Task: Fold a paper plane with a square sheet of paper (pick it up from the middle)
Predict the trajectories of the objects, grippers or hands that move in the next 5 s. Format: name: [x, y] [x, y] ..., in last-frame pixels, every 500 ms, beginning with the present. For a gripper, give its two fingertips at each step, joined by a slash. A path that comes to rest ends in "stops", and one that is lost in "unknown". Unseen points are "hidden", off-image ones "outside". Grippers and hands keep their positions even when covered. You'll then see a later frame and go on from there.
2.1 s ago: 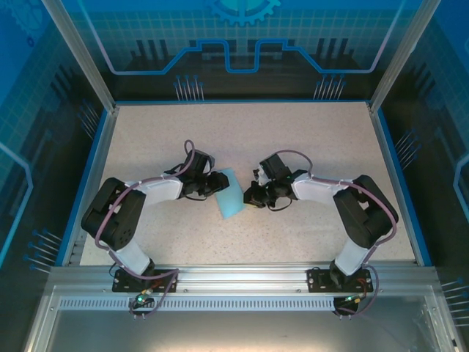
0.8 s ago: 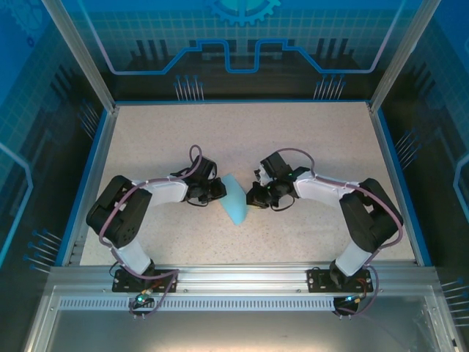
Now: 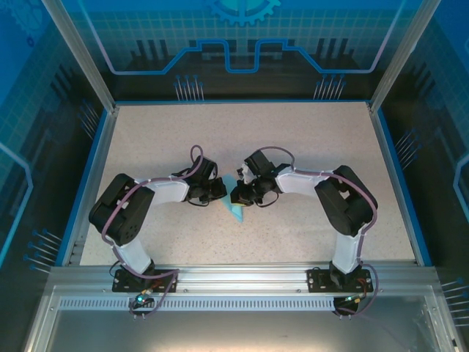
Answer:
robot's left gripper: [223, 194]/[224, 194] [225, 193]/[226, 193] [227, 191]/[228, 191] [227, 191]/[228, 191] [227, 191]/[228, 191] [228, 191]/[229, 191] [228, 191]/[229, 191] [224, 188]/[227, 186] [226, 192]/[228, 191] [230, 198]/[232, 197] [231, 199]/[233, 199]

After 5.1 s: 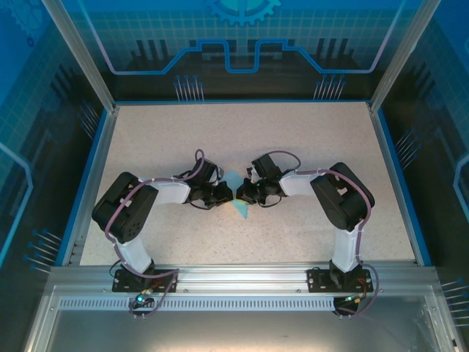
robot's right gripper: [237, 199]/[237, 199] [237, 194]/[239, 195] [241, 203]/[243, 204] [242, 208]/[243, 209] [240, 211]/[241, 211] [241, 214]/[242, 215] [241, 217]/[242, 217] [239, 219]/[240, 219] [240, 219]/[241, 219] [241, 198]/[244, 199] [241, 199]/[243, 199]

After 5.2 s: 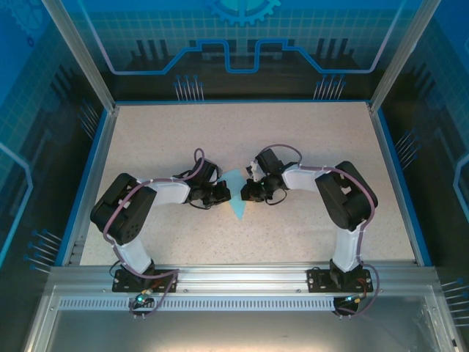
robot's right gripper: [242, 199]/[244, 199] [242, 197]/[244, 197] [244, 193]/[245, 194] [243, 193]/[245, 194] [243, 193]/[245, 194] [243, 188]/[245, 189] [243, 188]/[245, 189] [244, 189]/[246, 190] [246, 186]/[248, 187] [238, 198]/[239, 198] [237, 203]/[238, 203]

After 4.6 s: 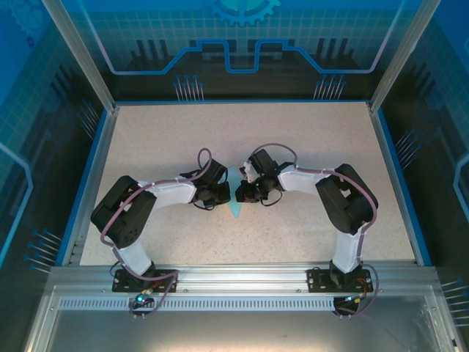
robot's left gripper: [225, 199]/[226, 199] [225, 196]/[228, 195] [225, 202]/[227, 202] [232, 207]/[232, 207] [231, 209]/[231, 208] [231, 208]/[231, 208] [228, 203]/[234, 200] [218, 197]/[227, 193] [214, 199]/[223, 195] [212, 200]/[221, 195] [208, 199]/[223, 192]
robot's right gripper: [237, 201]/[239, 201] [236, 202]/[237, 202] [232, 198]/[233, 198] [232, 196]/[233, 197] [232, 197]/[233, 197] [239, 186]/[240, 186] [245, 170]/[253, 172] [238, 182]/[248, 184] [230, 186]/[239, 187] [230, 189]/[236, 190] [236, 187]/[237, 187]

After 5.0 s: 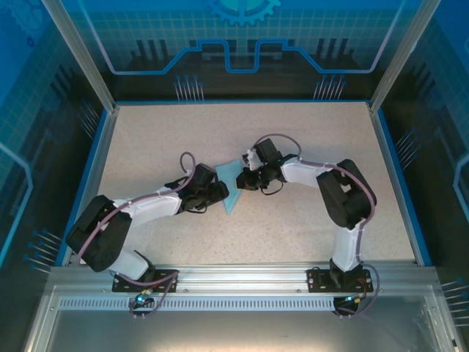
light blue paper sheet: [229, 183] [248, 181] [255, 186] [254, 188] [253, 188] [251, 189] [251, 190] [252, 191] [252, 193] stops
robot's left gripper: [208, 199]/[223, 192] [206, 194]/[227, 187] [214, 191]/[235, 191] [224, 191]/[242, 201] [231, 195]/[243, 205] [236, 199]/[244, 206] [239, 199]/[244, 204] [240, 200]/[243, 202] [242, 202]/[243, 202] [243, 205]/[245, 205] [244, 207]/[245, 207]
robot's right gripper: [236, 187]/[237, 187] [253, 180]/[254, 180] [254, 186]/[254, 187] [254, 191]/[254, 192] [252, 192]/[253, 193] [251, 194]/[251, 194] [249, 193]/[250, 195] [255, 175]/[266, 185] [254, 181]/[263, 185] [251, 187]/[259, 190] [251, 191]/[260, 194]

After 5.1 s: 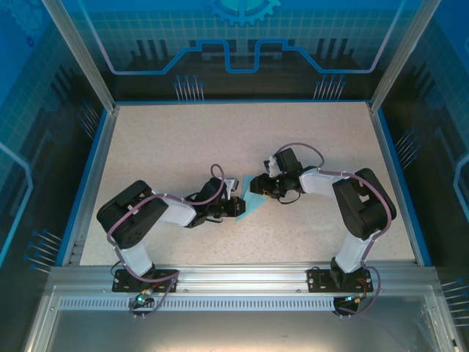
robot's left gripper: [244, 206]/[245, 206] [244, 206]/[245, 206] [242, 204]/[246, 203] [241, 202]/[245, 201] [237, 197]/[242, 195] [242, 198]/[246, 197] [244, 200]/[247, 199] [243, 204]/[247, 202] [243, 196]/[248, 194] [242, 195]/[245, 194] [245, 200]/[248, 199]

